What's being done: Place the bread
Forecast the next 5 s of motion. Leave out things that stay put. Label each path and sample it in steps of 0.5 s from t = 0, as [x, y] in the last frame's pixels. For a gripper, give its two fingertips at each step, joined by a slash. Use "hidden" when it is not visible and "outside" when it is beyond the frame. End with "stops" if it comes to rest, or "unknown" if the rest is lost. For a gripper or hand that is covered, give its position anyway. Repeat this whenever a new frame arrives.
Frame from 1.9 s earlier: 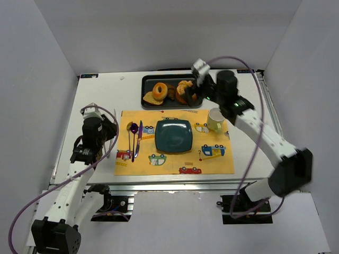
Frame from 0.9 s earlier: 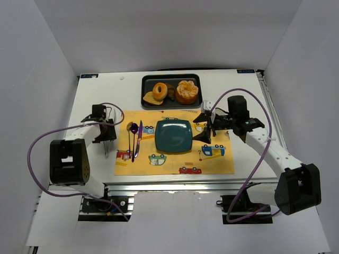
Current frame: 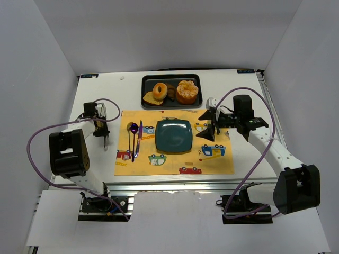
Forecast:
metal tongs: [105, 126] [143, 99] [167, 94] [172, 100] [172, 95] [168, 91] [169, 92] [170, 94] [170, 95] [170, 88] [165, 101]
large round orange bread: [186, 92] [186, 92] [186, 92] [187, 92] [187, 92] [186, 92] [186, 92] [186, 92] [187, 91] [188, 83] [186, 96]
robot's left gripper: [106, 134]/[108, 134] [147, 103]/[149, 103] [170, 102]/[172, 101] [170, 106]/[174, 105] [169, 100]/[173, 98] [165, 96]/[169, 95] [165, 99]/[170, 97] [165, 98]/[171, 97] [166, 100]/[172, 99] [167, 100]/[171, 99] [167, 92]/[170, 91]
robot's right gripper: [195, 134]/[198, 119] [200, 130]/[204, 116] [203, 127]/[208, 112] [203, 127]/[208, 112] [203, 127]/[208, 113] stops

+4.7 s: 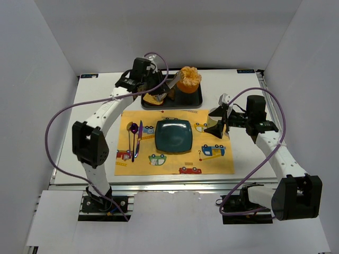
metal tongs: [169, 86] [163, 109] [156, 131] [155, 132] [150, 119] [140, 100] [141, 99] [143, 97] stops
large round orange bread: [189, 80] [185, 104] [182, 127] [179, 130] stops
robot's left gripper: [167, 92]/[170, 91] [157, 121]/[160, 120] [152, 137]/[155, 136] [150, 138]/[155, 138] [148, 125]/[153, 124] [137, 103]/[139, 102] [140, 104]/[144, 101] [141, 103]/[146, 100] [142, 103]/[147, 100] [143, 104]/[147, 101] [143, 105]/[146, 104]

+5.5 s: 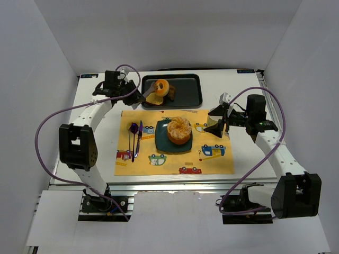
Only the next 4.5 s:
metal tongs: [145, 96] [143, 102] [143, 120] [147, 128] [154, 130] [155, 130] [154, 126] [145, 118] [119, 120] [102, 130]
small bagel: [162, 88] [163, 89] [167, 105] [172, 116] [179, 120] stops
robot's left gripper: [143, 101]/[145, 99] [140, 111]/[142, 109] [140, 130]/[142, 129] [148, 137]/[150, 136] [149, 136]/[152, 135] [151, 137]/[155, 135] [150, 134]/[155, 133] [141, 122]/[143, 122] [101, 136]/[104, 136] [91, 138]/[106, 136]

